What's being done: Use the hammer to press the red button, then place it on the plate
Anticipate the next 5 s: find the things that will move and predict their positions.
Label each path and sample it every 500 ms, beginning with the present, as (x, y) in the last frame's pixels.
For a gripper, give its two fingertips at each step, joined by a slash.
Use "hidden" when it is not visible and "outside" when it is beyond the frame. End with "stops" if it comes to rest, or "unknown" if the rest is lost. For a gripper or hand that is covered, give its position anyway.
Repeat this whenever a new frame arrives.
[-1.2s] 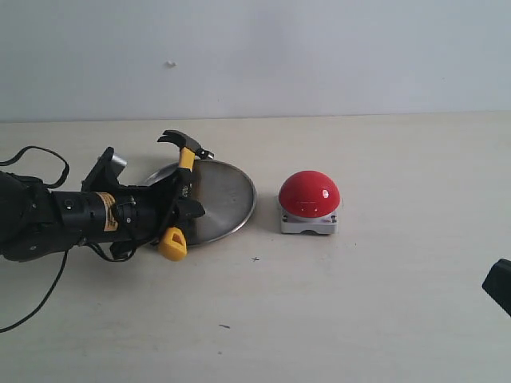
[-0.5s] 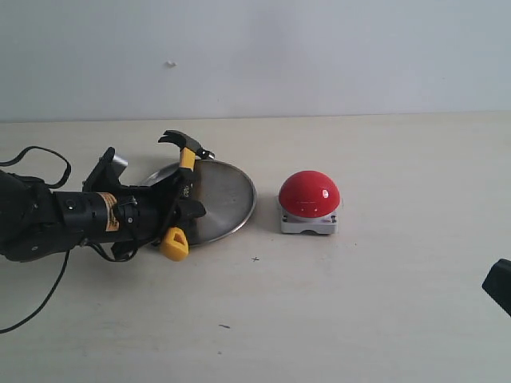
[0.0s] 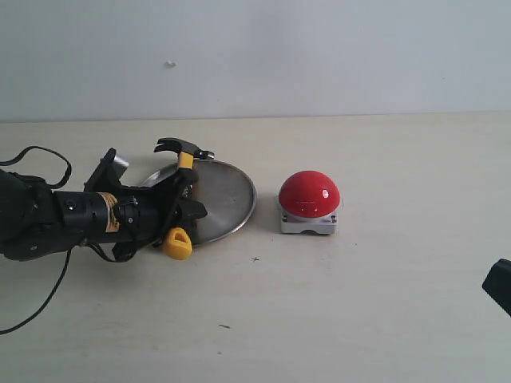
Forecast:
yellow and black claw hammer: (182, 195) (189, 198) (192, 199) stops
robot's left gripper: (194, 225)/(206, 212) (194, 231)/(210, 216) (186, 234)/(209, 212) (170, 191)/(180, 182) outside outside outside outside outside stops
robot's right gripper: (482, 271)/(482, 271) (482, 271)/(482, 271) (482, 271)/(482, 271) (482, 271)/(482, 271) (482, 271)/(482, 271) (482, 271)/(482, 271) (482, 271)/(482, 271) (482, 271)/(482, 271) (482, 271)/(482, 271) (482, 271)/(482, 271) outside

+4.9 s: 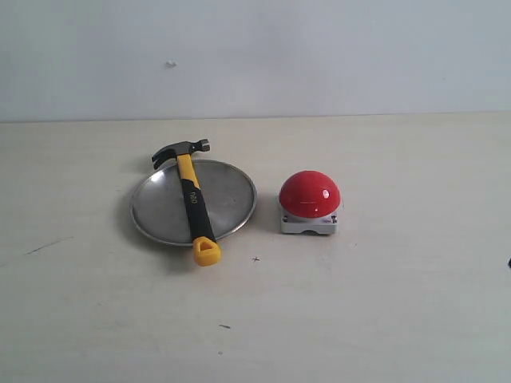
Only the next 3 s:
robot's right gripper: (507, 251)/(507, 251) outside outside stops

